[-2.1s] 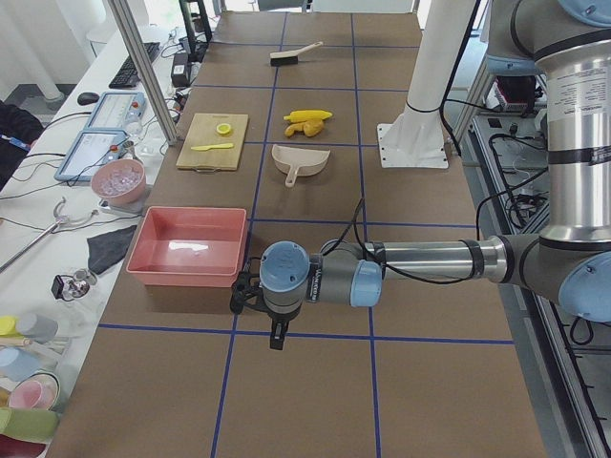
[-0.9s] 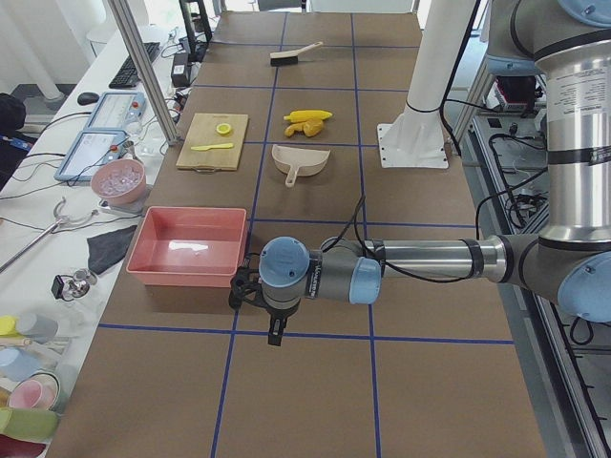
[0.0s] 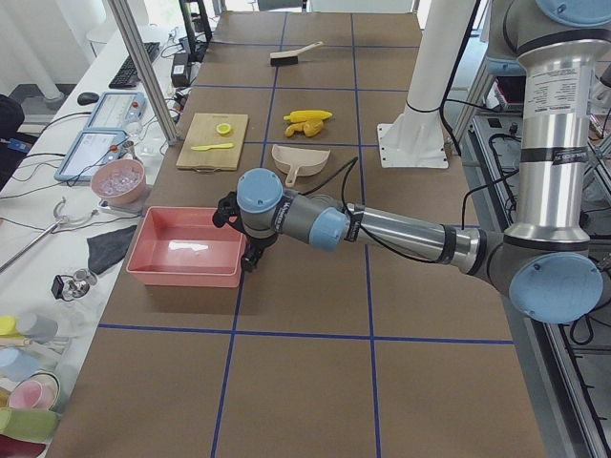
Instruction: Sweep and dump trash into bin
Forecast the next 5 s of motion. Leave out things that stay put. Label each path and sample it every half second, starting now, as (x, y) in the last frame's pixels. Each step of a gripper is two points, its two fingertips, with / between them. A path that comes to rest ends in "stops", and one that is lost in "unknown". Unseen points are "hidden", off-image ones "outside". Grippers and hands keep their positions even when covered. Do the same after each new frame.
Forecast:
robot's left gripper: (254, 265)/(271, 237) (245, 216)/(270, 199) (255, 178)/(281, 168) (264, 155)/(290, 149) (277, 146)/(303, 140) (279, 136)/(304, 131) (274, 152)/(298, 151) (276, 165)/(299, 165) (278, 170)/(300, 172) (279, 171)/(301, 173) (284, 170)/(306, 172)
robot's right gripper: (305, 10)/(305, 2) (306, 11)/(305, 3) (306, 18)/(304, 10) (311, 26)/(309, 18) (318, 36)/(317, 28) (318, 44)/(318, 37) (320, 51)/(318, 43) (321, 53)/(318, 46) (322, 53)/(319, 48) (320, 51)/(319, 48) (319, 49)/(318, 46)

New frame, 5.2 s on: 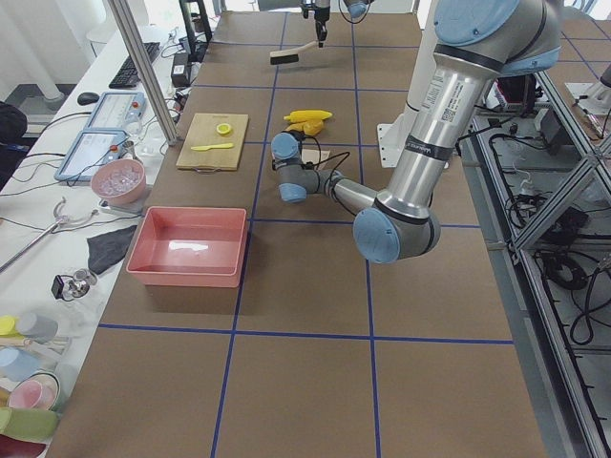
beige hand brush with black bristles: (291, 53) (302, 69) (313, 85) (322, 99) (325, 108) (328, 116) (329, 120) (328, 120) (327, 119) (317, 114) (306, 111)
yellow toy corn cob: (308, 115) (308, 115) (308, 115) (308, 116) (307, 123) (306, 129) (305, 133) stops
brown toy potato: (313, 127) (313, 127) (313, 127) (313, 128) (314, 134) (315, 140) (314, 146) (312, 150) (309, 154) stops
tan toy ginger root: (295, 129) (295, 129) (295, 129) (294, 129) (291, 133) (287, 137) (285, 139) stops
robot's right gripper: (321, 49)/(320, 46) (337, 65)/(336, 62) (350, 82)/(349, 80) (356, 93)/(356, 90) (364, 100)/(363, 97) (363, 109)/(362, 106) (364, 117)/(363, 114) (366, 121)/(365, 118) (364, 109)/(363, 106) (351, 98)/(350, 95) (340, 102)/(339, 99)

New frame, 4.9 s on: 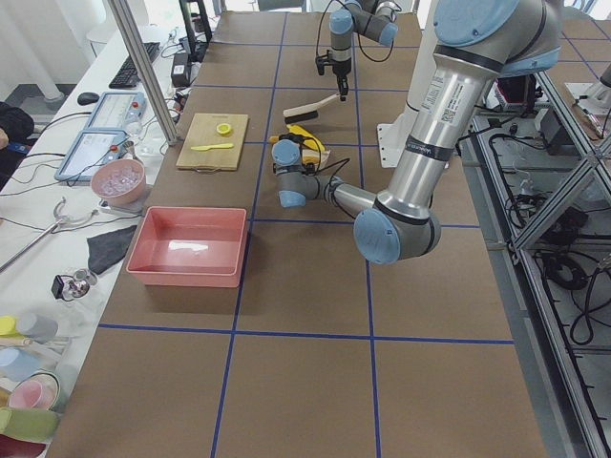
beige hand brush with black bristles: (308, 110) (300, 116) (292, 122) (286, 126) (292, 122) (298, 118) (306, 116) (318, 116) (331, 116) (333, 125) (329, 124)
yellow toy corn cob: (305, 137) (307, 137) (308, 136) (309, 136) (310, 138) (312, 140) (313, 141) (313, 141) (313, 141) (312, 146) (311, 149)
robot's right gripper: (342, 101)/(341, 97) (332, 106)/(330, 102) (323, 109)/(321, 105) (320, 116)/(318, 112) (330, 121)/(328, 117) (334, 108)/(331, 105) (338, 102)/(336, 98) (348, 100)/(346, 97) (364, 100)/(362, 97) (369, 107)/(367, 104) (364, 115)/(361, 112)

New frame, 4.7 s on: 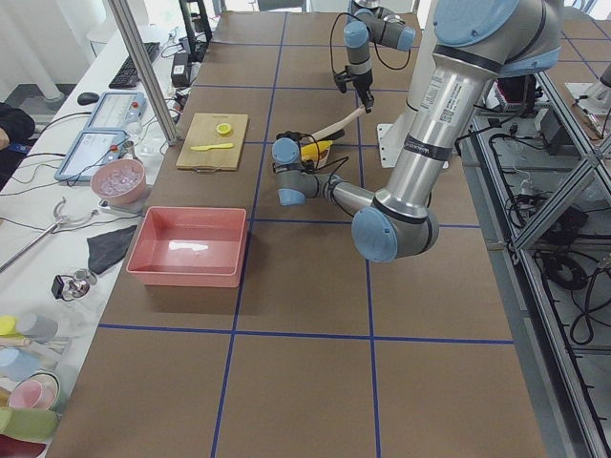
beige hand brush with black bristles: (334, 129) (324, 120) (313, 112) (304, 105) (302, 114) (299, 124) (297, 118) (295, 111) (293, 97) (288, 69) (289, 51)
robot's right gripper: (367, 113)/(365, 109) (360, 114)/(358, 110) (349, 96)/(348, 92) (338, 90)/(336, 86) (329, 103)/(327, 100) (332, 109)/(330, 105) (340, 114)/(338, 110) (336, 110)/(334, 106) (328, 79)/(326, 76) (321, 53)/(320, 49) (318, 35)/(318, 32)

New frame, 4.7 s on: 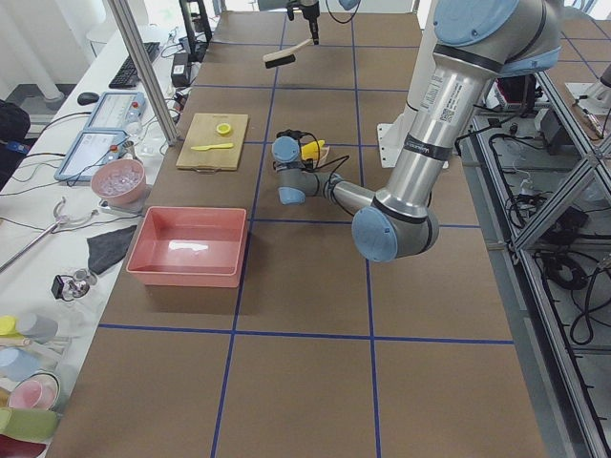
beige hand brush with black bristles: (285, 55) (292, 48) (298, 40) (302, 39) (304, 47) (305, 50) stops
beige dustpan: (299, 158) (297, 158) (296, 157) (295, 156) (295, 156) (293, 144) (289, 128) (274, 125) (259, 122) (239, 150) (218, 192)
yellow toy corn cob: (305, 149) (303, 148) (301, 147) (300, 146) (299, 145) (297, 135) (295, 121) (281, 115) (266, 110) (247, 138) (225, 183)
brown toy potato: (309, 156) (308, 155) (307, 154) (306, 153) (306, 153) (306, 142) (305, 126) (289, 122) (273, 118) (256, 147) (239, 192)
tan toy ginger root: hidden hidden hidden hidden hidden hidden (274, 121) (260, 118) (245, 114) (224, 144) (200, 189)
robot's left gripper: (287, 169)/(305, 168) (289, 169)/(303, 168) (292, 169)/(300, 169) (291, 169)/(300, 169) (291, 168)/(299, 168) (292, 162)/(300, 162) (286, 144)/(295, 145) (270, 135)/(279, 135) (270, 138)/(278, 134) (245, 157)/(254, 152) (242, 209)/(251, 202)
robot's right gripper: (317, 45)/(317, 41) (323, 31)/(323, 28) (331, 27)/(331, 24) (331, 34)/(331, 32) (333, 41)/(333, 38) (334, 42)/(334, 40) (335, 42)/(334, 40) (335, 39)/(335, 37) (336, 40)/(336, 38) stops

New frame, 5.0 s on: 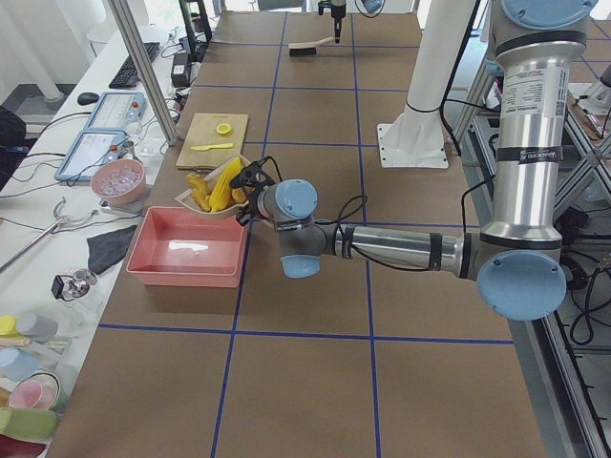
beige dustpan: (218, 194) (226, 202) (235, 210) (243, 214) (246, 199) (248, 183) (251, 167) (252, 151) (258, 146) (268, 150) (284, 152)
yellow toy corn cob: (224, 184) (223, 201) (221, 219) (220, 234) stops
brown toy potato: (239, 194) (228, 205) (217, 217) (206, 228) (197, 231) (188, 234) (181, 237) stops
tan toy ginger root: (200, 191) (200, 218) (201, 245) (201, 268) stops
robot's left gripper: (243, 210)/(251, 203) (254, 236)/(260, 227) (273, 226)/(276, 215) (271, 201)/(271, 190) (276, 189)/(277, 178) (282, 171)/(284, 160) (279, 165)/(285, 155) (268, 161)/(278, 156) (275, 157)/(285, 156) (275, 164)/(284, 167) (285, 174)/(294, 174)
robot's right gripper: (338, 44)/(338, 42) (338, 45)/(338, 41) (337, 45)/(338, 37) (337, 43)/(337, 35) (331, 27)/(331, 19) (328, 9)/(328, 1) stops

